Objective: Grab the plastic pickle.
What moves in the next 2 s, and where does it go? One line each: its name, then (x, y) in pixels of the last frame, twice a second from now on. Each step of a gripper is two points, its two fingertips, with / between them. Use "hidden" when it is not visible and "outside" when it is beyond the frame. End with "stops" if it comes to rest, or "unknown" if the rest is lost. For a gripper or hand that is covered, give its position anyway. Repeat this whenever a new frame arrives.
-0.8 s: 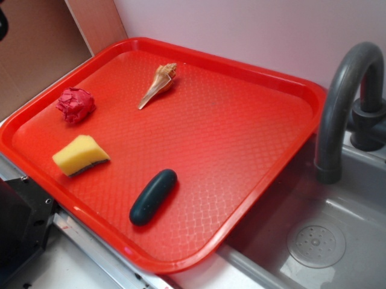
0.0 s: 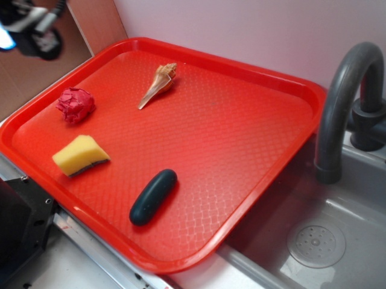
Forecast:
robot's right gripper: (21, 51)/(56, 57) (103, 117)/(139, 123) (140, 169)/(171, 190) (145, 196)/(176, 224) (152, 201)/(176, 222)

